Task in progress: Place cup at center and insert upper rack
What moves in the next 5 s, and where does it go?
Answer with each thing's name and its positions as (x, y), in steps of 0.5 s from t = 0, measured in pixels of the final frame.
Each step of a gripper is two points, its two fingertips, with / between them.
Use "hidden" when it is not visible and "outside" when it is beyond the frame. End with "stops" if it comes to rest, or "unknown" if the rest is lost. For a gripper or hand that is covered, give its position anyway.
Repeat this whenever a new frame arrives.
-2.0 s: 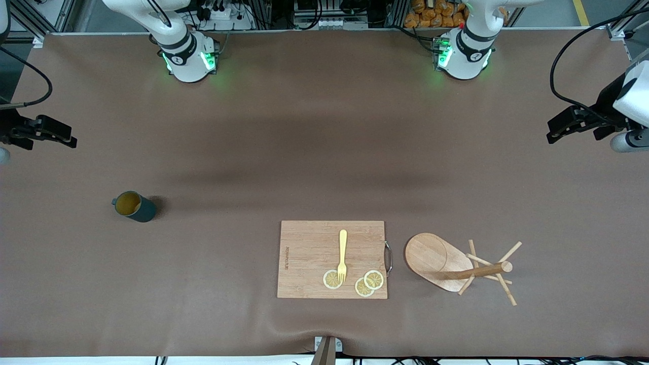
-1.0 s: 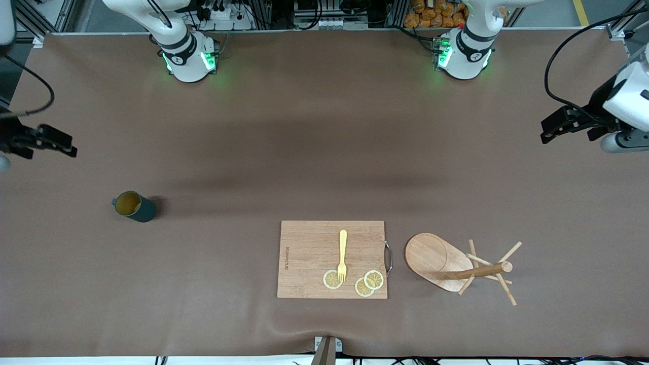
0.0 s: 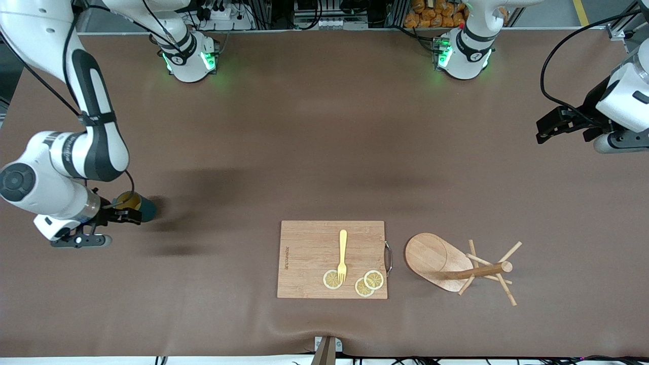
dark teal mug: (135, 207) (135, 207) (135, 207) (134, 209) (134, 212) (147, 219) (200, 206) (259, 182) (305, 154) (324, 136) (329, 133)
robot's right gripper: (106, 223)/(137, 222) (118, 218)/(147, 217) (125, 210)/(152, 209) (135, 209)/(148, 208) (137, 209)/(138, 209) (146, 216)/(147, 216) (201, 202)/(203, 202) (266, 174)/(267, 174) (311, 147)/(313, 147) (332, 132)/(333, 132) (338, 131)/(339, 131)

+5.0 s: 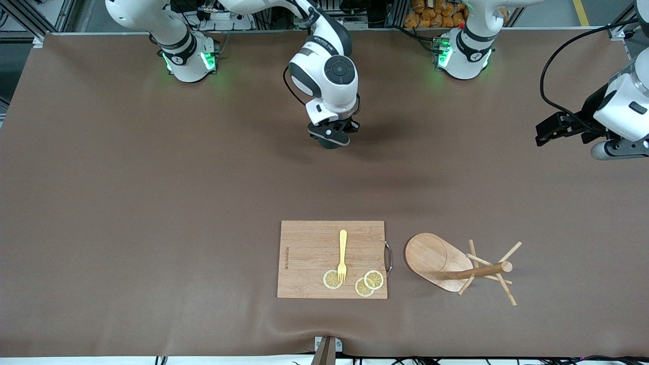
robot's left gripper: (539, 143)/(582, 140) (540, 143)/(582, 140) (538, 142)/(580, 140) (536, 142)/(578, 140) (533, 142)/(575, 139) (523, 140)/(565, 136) (536, 140)/(578, 134) (525, 140)/(563, 128) (475, 132)/(508, 112) (408, 116)/(435, 90) (338, 104)/(358, 78)
robot's right gripper: (338, 131)/(339, 131) (340, 132)/(341, 133) (335, 131)/(352, 138) (326, 139)/(352, 151) (246, 146)/(279, 155) (106, 164)/(145, 165) (40, 173)/(80, 171) (29, 174)/(70, 170) (28, 169)/(69, 165) (36, 161)/(75, 161) (41, 160)/(78, 160)

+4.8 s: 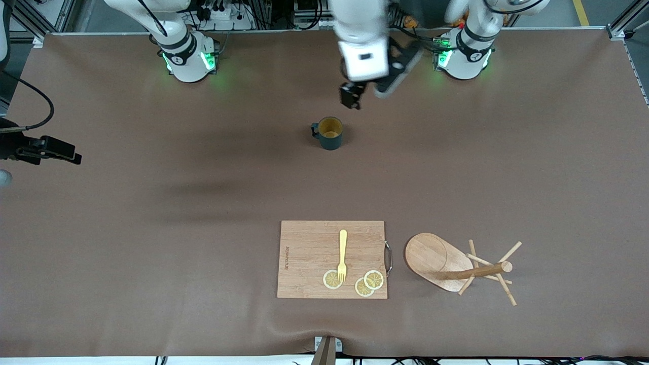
dark teal mug: (329, 133) (329, 133) (329, 133) (329, 133) (329, 133) (329, 133) (329, 134) (330, 135) (328, 134) (316, 136) (303, 139)
robot's left gripper: (356, 106)/(378, 79) (316, 107)/(333, 81) (302, 116)/(317, 94) (299, 129)/(313, 109) (303, 137)/(315, 117) (311, 139)/(321, 121) (315, 138)/(322, 125) (314, 135)/(318, 126) (312, 132)/(315, 127) (292, 126)/(294, 121) (285, 133)/(288, 128)

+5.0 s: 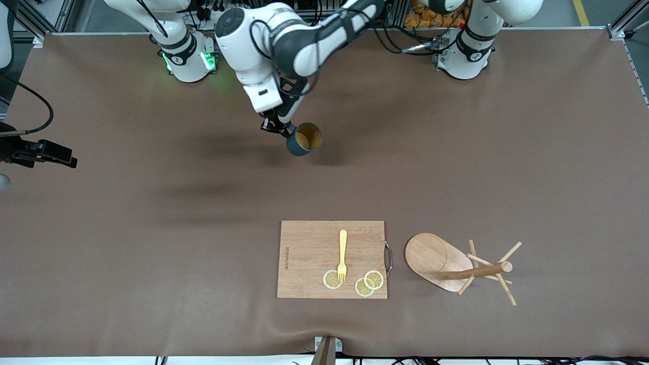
dark teal mug: (303, 139) (319, 156) (350, 175) (387, 200) (416, 227) (435, 241) (448, 245) (455, 244) (463, 246) (469, 248) (469, 250)
robot's left gripper: (285, 133)/(288, 128) (301, 146)/(306, 139) (340, 163)/(344, 156) (389, 189)/(393, 182) (429, 219)/(429, 210) (455, 246)/(454, 236) (468, 240)/(467, 232) (474, 240)/(473, 232) (483, 240)/(481, 233) (488, 243)/(487, 236) (489, 245)/(487, 236)
robot's right gripper: (35, 163)/(74, 164) (35, 163)/(74, 164) (32, 157)/(71, 157) (30, 154)/(70, 154) (26, 148)/(66, 148) (30, 149)/(70, 148) (37, 150)/(78, 148) (47, 155)/(87, 152) (53, 159)/(92, 157) stops

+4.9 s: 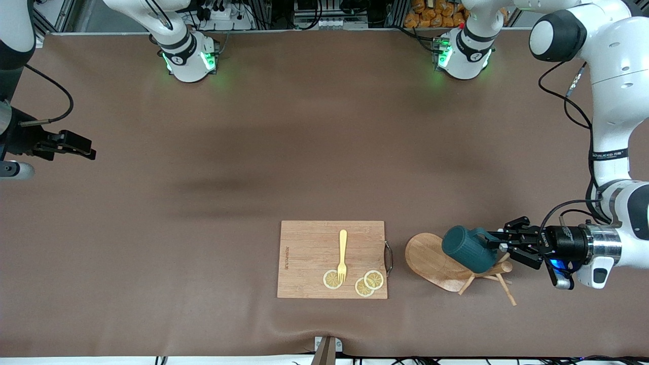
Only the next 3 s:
dark teal mug: (469, 248) (469, 256) stops
robot's left gripper: (488, 244)/(487, 237) (498, 254)/(492, 229) (495, 251)/(492, 223) (498, 229)/(510, 208) (521, 194)/(552, 181) (548, 157)/(587, 148) (562, 134)/(605, 128)
robot's right gripper: (54, 156)/(92, 156) (49, 155)/(87, 157) (43, 154)/(81, 157) stops

